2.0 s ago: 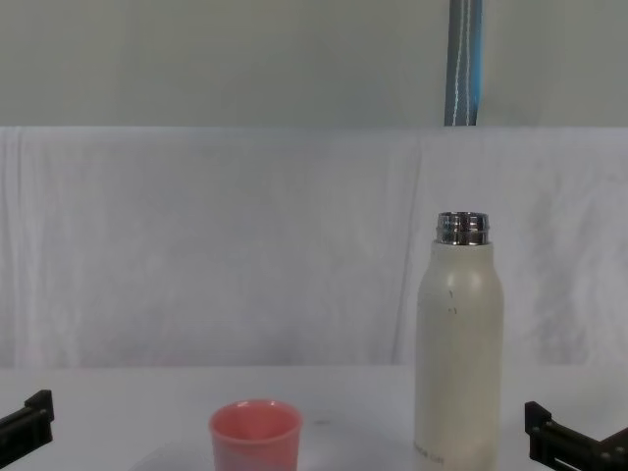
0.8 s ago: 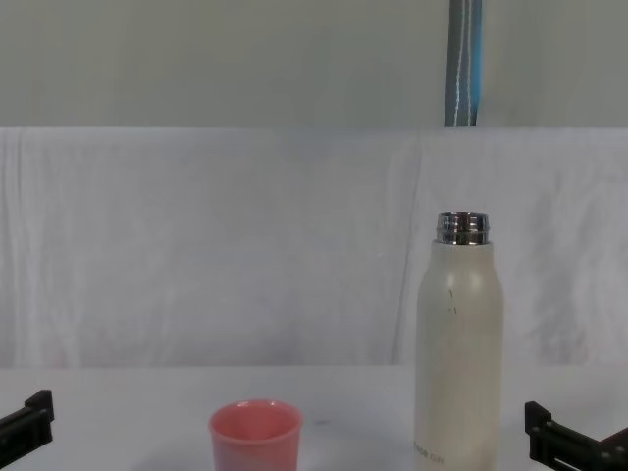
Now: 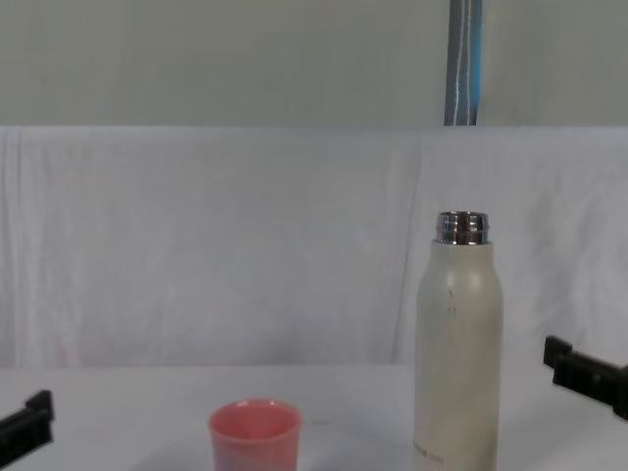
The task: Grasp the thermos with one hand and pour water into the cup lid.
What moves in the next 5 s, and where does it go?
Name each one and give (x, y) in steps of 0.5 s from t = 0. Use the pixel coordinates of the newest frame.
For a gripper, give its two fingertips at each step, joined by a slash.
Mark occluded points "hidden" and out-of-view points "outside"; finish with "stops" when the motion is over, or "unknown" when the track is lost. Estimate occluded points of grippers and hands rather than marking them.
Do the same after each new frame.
right gripper: (551, 350)/(626, 336) (505, 332)/(590, 319) (483, 331)/(564, 316) (469, 338)/(548, 324) (455, 346)/(531, 331) (442, 352)/(517, 338) (436, 352)/(510, 339) (430, 352)/(504, 338) (425, 352)/(497, 338) (419, 352)/(491, 338) (420, 352)/(490, 339)

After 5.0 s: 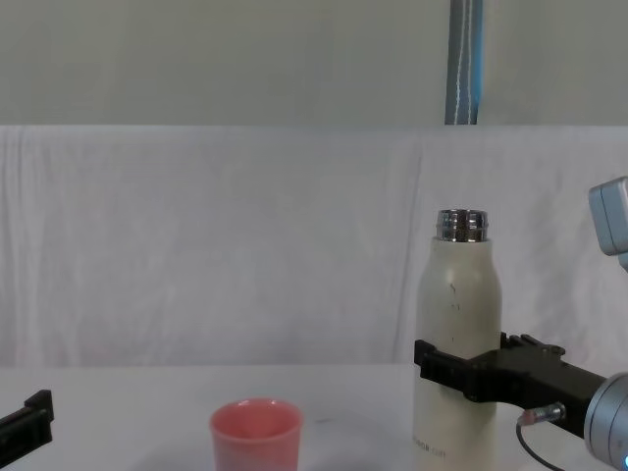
cream thermos bottle: (457, 354) (458, 346) (440, 312) (414, 309) (398, 335) (391, 353) (389, 353) (384, 349) (382, 349) (386, 347) (382, 343)
right gripper: (420, 352)/(490, 339) (420, 349)/(490, 332) (402, 328)/(470, 288) (380, 339)/(442, 275) (373, 369)/(420, 291) (372, 389)/(409, 303) (372, 390)/(404, 303) (367, 391)/(394, 303) (367, 392)/(389, 305) (373, 392)/(392, 304) (371, 388)/(388, 299)

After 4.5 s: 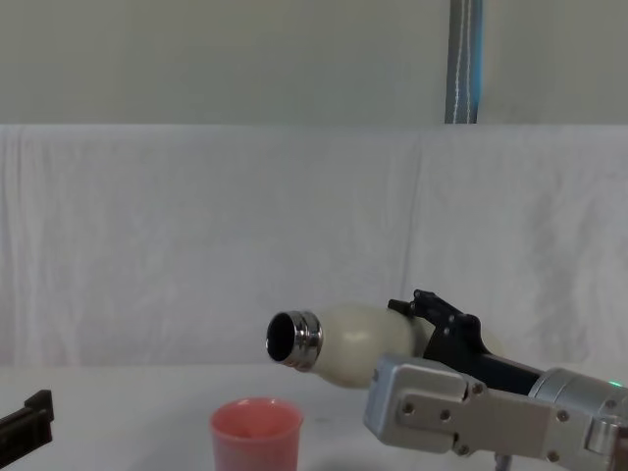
cream thermos bottle: (386, 347) (382, 343) (379, 339) (379, 338) (379, 336) (379, 334) (381, 336) (381, 341) (379, 344) stops
right gripper: (373, 392)/(392, 304) (371, 388)/(388, 299) (370, 384)/(383, 293) (371, 382)/(382, 291) (371, 380)/(381, 289) (372, 378)/(380, 287) (373, 380)/(381, 290) (373, 384)/(381, 294) (372, 387)/(379, 297) stops

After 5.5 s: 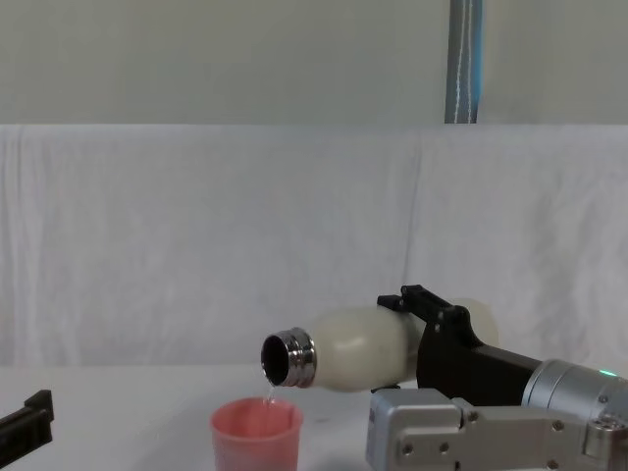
cream thermos bottle: (381, 346) (399, 327) (418, 308) (483, 298) (498, 325) (498, 347) (489, 351) (480, 352) (476, 352) stops
right gripper: (375, 390)/(382, 300) (381, 365)/(411, 285) (387, 340)/(440, 269) (443, 311)/(516, 280) (457, 321)/(535, 308) (458, 342)/(535, 330) (450, 345)/(524, 334) (442, 348)/(513, 336) (437, 350)/(509, 337) stops

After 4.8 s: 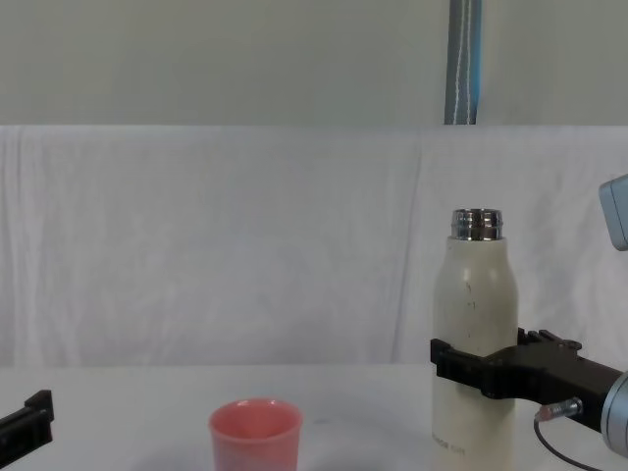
right gripper: (436, 351)/(510, 337) (436, 351)/(511, 337) (442, 355)/(518, 340) (455, 368)/(528, 352) (479, 376)/(552, 358) (501, 371)/(579, 355) (523, 367)/(606, 352) (521, 376)/(609, 357) (512, 389)/(604, 365) (501, 398)/(595, 375) (500, 398)/(596, 376)

